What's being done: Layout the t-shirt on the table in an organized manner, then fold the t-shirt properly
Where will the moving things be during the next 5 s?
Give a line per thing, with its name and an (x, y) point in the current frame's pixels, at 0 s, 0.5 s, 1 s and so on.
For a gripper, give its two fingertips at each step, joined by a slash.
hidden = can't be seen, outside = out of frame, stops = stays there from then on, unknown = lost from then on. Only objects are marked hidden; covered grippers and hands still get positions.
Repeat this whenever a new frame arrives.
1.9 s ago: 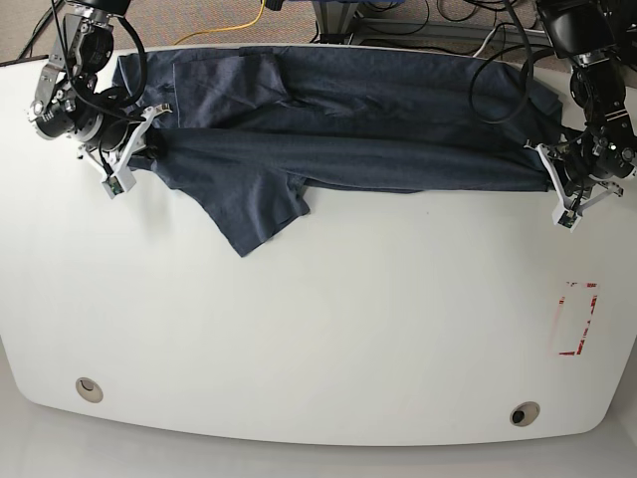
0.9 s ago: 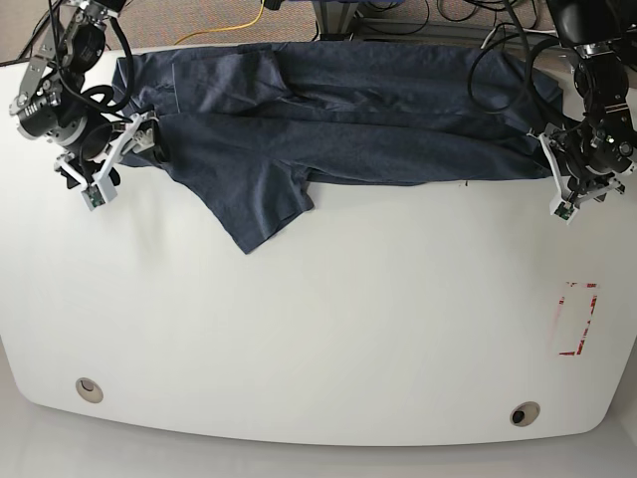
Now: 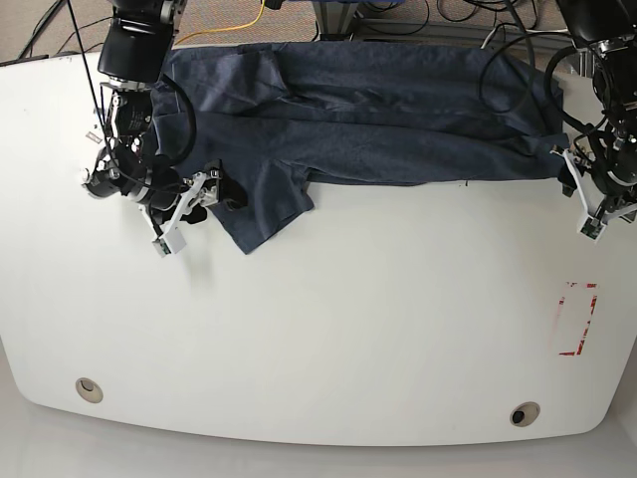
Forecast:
navy blue t-shirt: (325, 122) (326, 122) (326, 122) (326, 122) (326, 122) (327, 122) (328, 121) (332, 118) (335, 115) stops
robot's left gripper: (593, 217)/(565, 201) (592, 217)/(564, 201) (590, 216)/(562, 200) (590, 216)/(562, 200) (590, 216)/(562, 200) (584, 215)/(556, 199) (580, 215)/(552, 198) (570, 214)/(542, 196) (570, 214)/(543, 196) (562, 213)/(535, 194) (560, 212)/(533, 194)
robot's right gripper: (241, 208)/(207, 219) (260, 204)/(227, 215) (259, 205)/(229, 216) (240, 231)/(209, 242) (235, 227)/(205, 234) (275, 219)/(247, 230) (264, 218)/(263, 219) (289, 202)/(289, 202) (309, 171)/(308, 171) (309, 127)/(305, 135) (297, 76)/(280, 111)

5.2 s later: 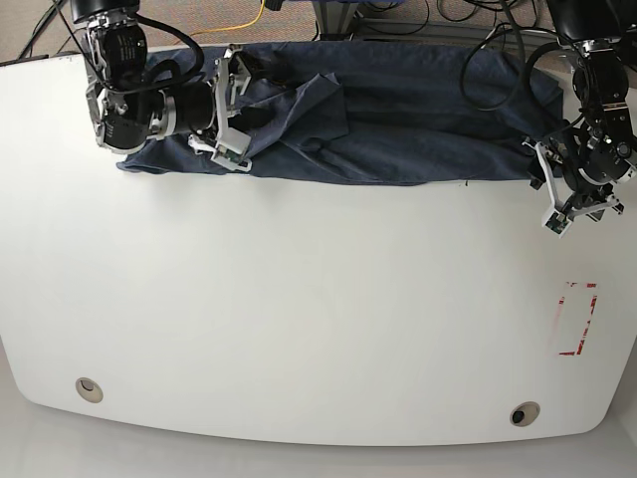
navy blue t-shirt: (336, 114) (336, 114) (336, 114) (336, 114) (336, 114) (336, 114) (336, 114) (336, 114) (336, 114) (337, 121) (339, 158)
robot's left gripper: (560, 212)/(533, 194) (560, 213)/(533, 194) (560, 212)/(533, 193) (560, 212)/(533, 193) (560, 212)/(533, 193) (560, 212)/(533, 193) (559, 209)/(532, 190) (526, 188)/(499, 166) (515, 144)/(502, 134) (522, 140)/(510, 130) (495, 181)/(485, 170)
robot's right gripper: (287, 84)/(269, 119) (257, 158)/(230, 189) (254, 159)/(227, 184) (240, 152)/(233, 160) (235, 143)/(235, 144) (223, 107)/(221, 110) (223, 77)/(199, 123) (222, 133)/(190, 172) (220, 115)/(217, 118) (196, 119)/(191, 122) (186, 173)/(182, 175)

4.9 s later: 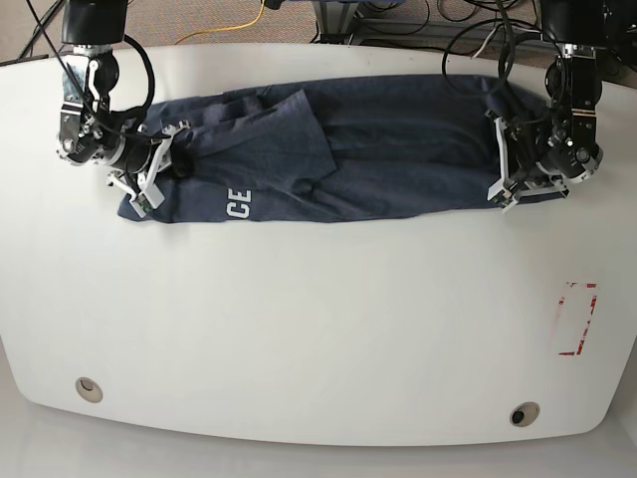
navy blue t-shirt: (339, 152) (337, 181) stops
robot's left gripper: (501, 174)/(490, 163) (484, 209)/(473, 199) (504, 239)/(493, 228) (585, 254)/(554, 237) (575, 241)/(546, 231) (554, 236)/(526, 229) (535, 238)/(524, 235) (532, 242)/(529, 241) (541, 228)/(538, 226) (544, 202)/(541, 201) (560, 180)/(557, 178)
robot's right gripper: (187, 164)/(182, 166) (180, 193)/(176, 195) (180, 193)/(176, 194) (182, 192)/(177, 194) (184, 193)/(179, 195) stops

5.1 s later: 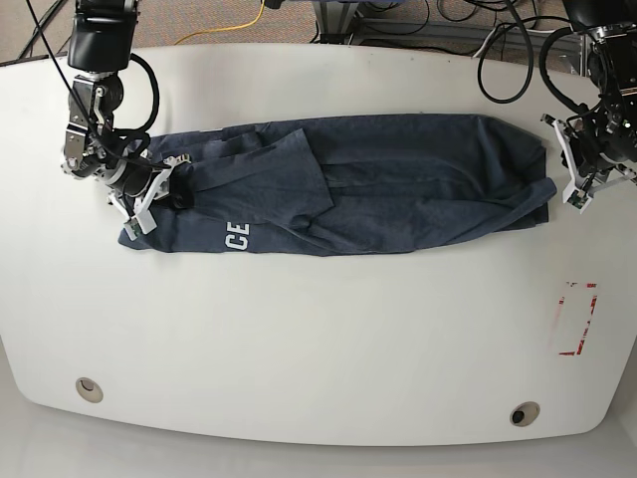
navy blue t-shirt: (336, 184) (337, 185) (338, 185) (340, 186) (341, 186) (341, 186) (341, 186) (342, 185) (341, 180) (340, 175) (336, 160)
robot's left gripper: (565, 174)/(562, 172) (581, 164)/(578, 162) (601, 220)/(577, 211) (575, 234)/(548, 227) (563, 239)/(537, 237) (562, 242)/(537, 243) (542, 243)/(539, 243) (549, 245)/(549, 245) (557, 213)/(556, 213) (558, 181)/(557, 181) (559, 166)/(558, 166)

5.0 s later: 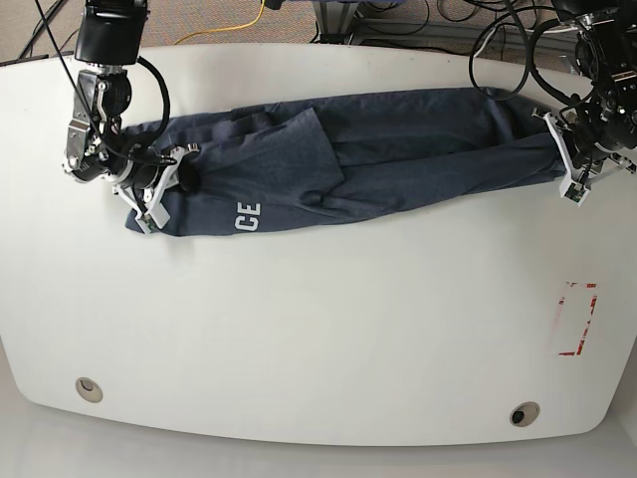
robot's left gripper: (559, 166)/(558, 166) (559, 166)/(559, 166) (560, 166)/(559, 166) (554, 165)/(553, 165) (545, 163)/(544, 163) (551, 144)/(550, 143) (561, 127)/(560, 127) (569, 120)/(568, 120) (569, 118)/(569, 118) (624, 131)/(608, 120) outside/(635, 126)
robot's right gripper: (195, 183)/(190, 185) (227, 201)/(222, 204) (288, 178)/(283, 181) (308, 169)/(304, 171) (315, 172)/(311, 174) (309, 180)/(305, 182) stops

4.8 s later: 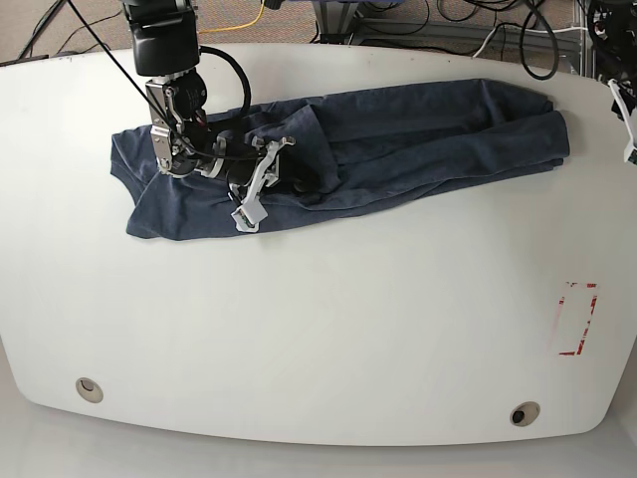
navy blue t-shirt: (328, 157) (328, 157) (328, 157) (326, 158) (323, 168) (324, 171) (328, 165) stops
robot's left gripper: outside/(620, 123) outside/(621, 154) (580, 156)/(561, 152) (538, 148)/(519, 141) (537, 178)/(520, 170) (542, 190)/(525, 182) (585, 202)/(567, 194) (615, 202)/(587, 197) (576, 179)/(554, 179) (559, 188)/(537, 186) (544, 185)/(522, 183)
robot's right gripper: (308, 182)/(304, 184) (308, 182)/(304, 184) (308, 182)/(304, 184) (308, 182)/(304, 184) (308, 182)/(304, 184) (308, 182)/(304, 184) (293, 178)/(289, 180) (285, 186)/(280, 191) (259, 177)/(253, 181) stops

